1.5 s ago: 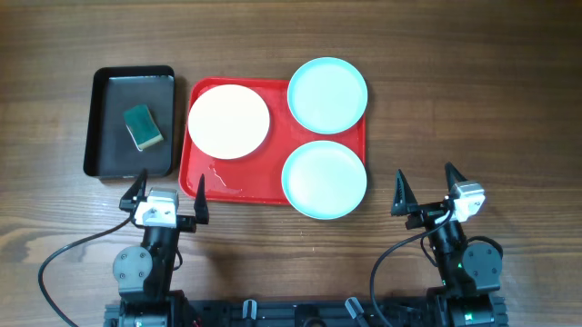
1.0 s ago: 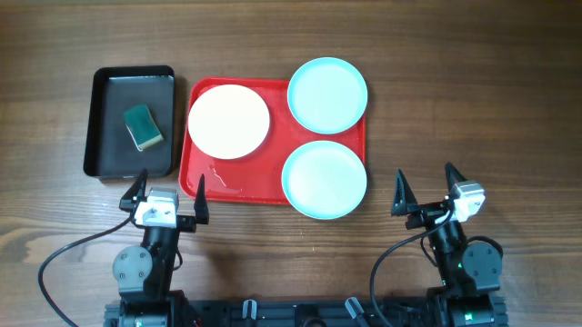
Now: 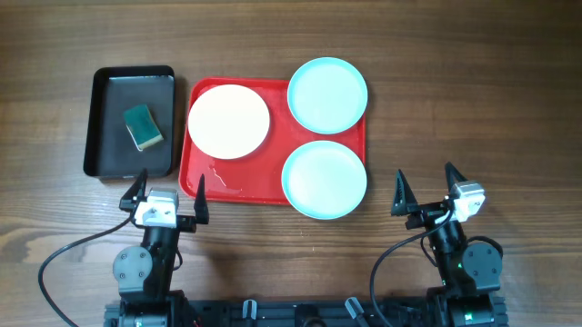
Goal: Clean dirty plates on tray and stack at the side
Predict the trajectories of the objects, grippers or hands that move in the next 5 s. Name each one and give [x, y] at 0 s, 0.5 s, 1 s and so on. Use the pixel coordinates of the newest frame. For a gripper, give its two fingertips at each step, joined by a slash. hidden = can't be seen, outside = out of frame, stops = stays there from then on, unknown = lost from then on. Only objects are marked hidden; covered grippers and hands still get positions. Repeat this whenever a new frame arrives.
robot's left gripper: [148, 169]/[198, 172] [148, 169]/[198, 172] [148, 169]/[198, 172] [148, 169]/[198, 172] [148, 169]/[198, 172] [140, 172]/[190, 170] [111, 166]/[164, 154] [104, 147]/[157, 127] [137, 140]/[183, 123] [90, 148]/[130, 115] [77, 146]/[115, 111]
robot's right gripper: [399, 170]/[446, 163] [399, 170]/[446, 163] [399, 170]/[446, 163] [399, 170]/[446, 163] [399, 170]/[446, 163] [399, 169]/[445, 159] [400, 141]/[450, 127] [381, 99]/[426, 95] [361, 81]/[400, 81] [309, 68]/[329, 71] [273, 103]/[287, 103]

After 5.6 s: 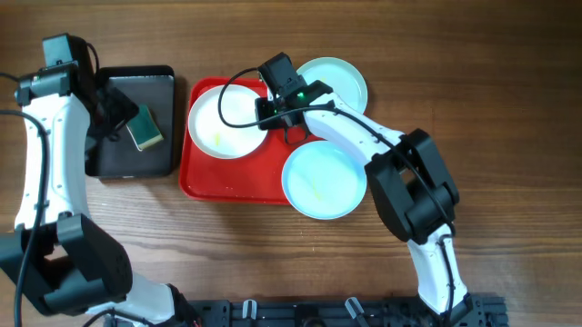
green and yellow sponge: [143, 127] [143, 127] [143, 127] [144, 131] [144, 132] [147, 133] [148, 135] stops
robot's left gripper: [90, 152]/[126, 121] [89, 139]/[121, 109] [128, 128]/[151, 112] [136, 132]/[154, 120] [141, 132]/[154, 123] [148, 130]/[148, 130] [148, 131]/[148, 131] [143, 123]/[143, 123] [149, 129]/[149, 129] stops

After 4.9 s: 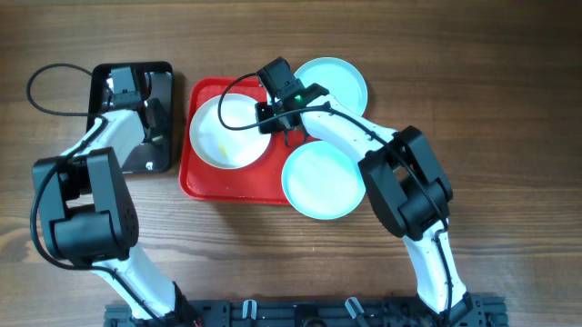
white plate: [230, 131] [230, 131] [233, 131] [235, 131] [237, 131] [238, 129] [238, 131] [235, 133] [233, 136] [231, 141] [230, 147]
green and yellow sponge: [152, 133] [150, 144] [176, 144] [202, 143] [225, 141] [247, 135] [256, 134] [256, 137] [256, 139] [242, 144] [220, 151]
black water tray: [129, 117] [134, 133] stops
robot's left gripper: [150, 130]/[151, 130] [145, 134]/[145, 134] [158, 126]/[158, 126] [202, 124]/[202, 124] [217, 135]/[217, 135] [252, 132]/[252, 132] [242, 120]/[242, 120] [224, 133]/[224, 133] [256, 142]/[256, 142] [226, 126]/[226, 126] [224, 149]/[224, 149]
robot's right gripper: [267, 120]/[267, 120] [267, 121]/[267, 121] [264, 122]/[264, 122] [274, 129]/[274, 129] [275, 128]/[275, 128] [276, 127]/[276, 127] [273, 130]/[273, 130] [268, 134]/[268, 134] stops

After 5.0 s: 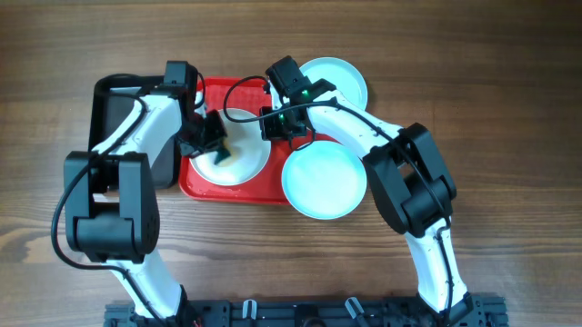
white plate: [230, 147] [230, 147] [230, 148] [233, 145] [235, 134] [230, 141] [232, 141] [234, 142] [235, 142] [237, 142] [237, 128]
green and yellow sponge: [220, 151] [239, 157] [232, 158] [248, 152] [253, 141] [229, 142] [249, 148] [241, 144] [213, 133] [186, 122] [163, 119]
robot's left gripper: [224, 149]/[224, 149] [256, 145]/[256, 145] [211, 138]/[211, 138] [259, 152]/[260, 152] [252, 125]/[252, 125] [210, 146]/[210, 146] [251, 151]/[251, 151] [256, 130]/[256, 130] [216, 125]/[216, 125] [179, 104]/[179, 104] [153, 107]/[153, 107]
robot's right gripper: [266, 134]/[266, 134] [269, 132]/[269, 132] [266, 133]/[266, 133] [268, 133]/[268, 133] [273, 127]/[274, 127] [266, 133]/[266, 133] [267, 133]/[268, 133] [271, 129]/[272, 129] [268, 131]/[269, 131] [269, 134]/[269, 134] [279, 113]/[279, 113]

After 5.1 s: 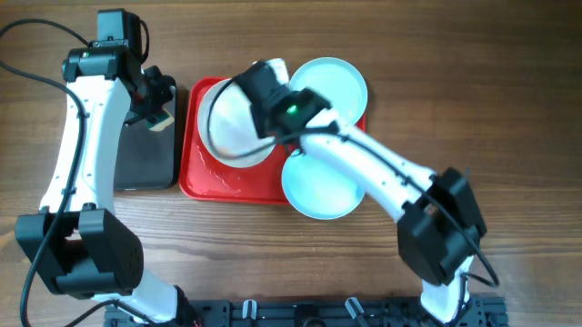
white plate: [236, 123] [244, 107] [251, 94] [239, 115] [238, 138] [238, 147] [237, 147] [237, 138] [240, 130] stops
green and yellow sponge: [159, 119] [167, 107] [170, 107] [170, 107] [170, 107] [171, 107] [175, 107] [176, 107] [205, 116] [229, 142] [230, 144]
robot's left gripper: [152, 107]/[153, 107] [161, 96]/[161, 96] [163, 96]/[163, 96] [163, 96]/[163, 96] [163, 96]/[163, 96] [163, 96]/[163, 96] [169, 95]/[169, 95] [169, 95]/[169, 95] [196, 106]/[197, 106] [231, 139]/[232, 139] [226, 129]/[226, 129]
robot's right gripper: [276, 110]/[276, 109] [272, 101]/[272, 101] [277, 92]/[277, 92] [269, 112]/[269, 112] [276, 131]/[277, 131] [264, 116]/[275, 114] [266, 121]/[275, 117] [273, 127]/[273, 127] [280, 128]/[280, 128] stops

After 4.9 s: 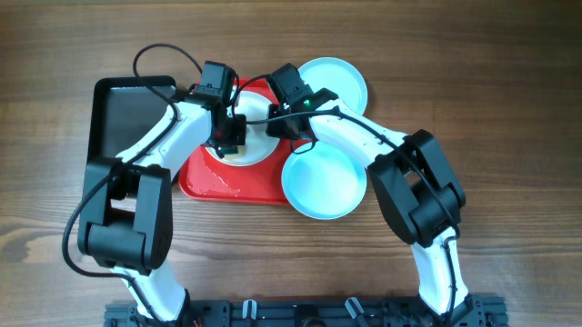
white plate: [240, 128] [240, 128] [240, 127] [237, 125] [239, 126] [240, 128] [245, 129] [253, 115] [254, 104] [244, 113] [272, 101]
green and yellow sponge: [230, 145] [231, 136] [245, 139] [224, 139] [208, 119] [187, 115] [180, 126] stops
robot's left gripper: [230, 136]/[230, 136] [222, 118]/[222, 118] [261, 142]/[261, 142] [212, 132]/[212, 132] [198, 91]/[198, 91] [175, 109]/[175, 109] [175, 117]/[176, 117] stops
robot's right gripper: [280, 128]/[280, 128] [279, 128]/[280, 128] [280, 127]/[281, 127] [278, 128]/[278, 128] [278, 128]/[279, 128] [278, 130]/[279, 130] [286, 117]/[286, 117] [282, 107]/[282, 107] [282, 95]/[282, 95] [275, 96]/[276, 96] [300, 104]/[300, 104]

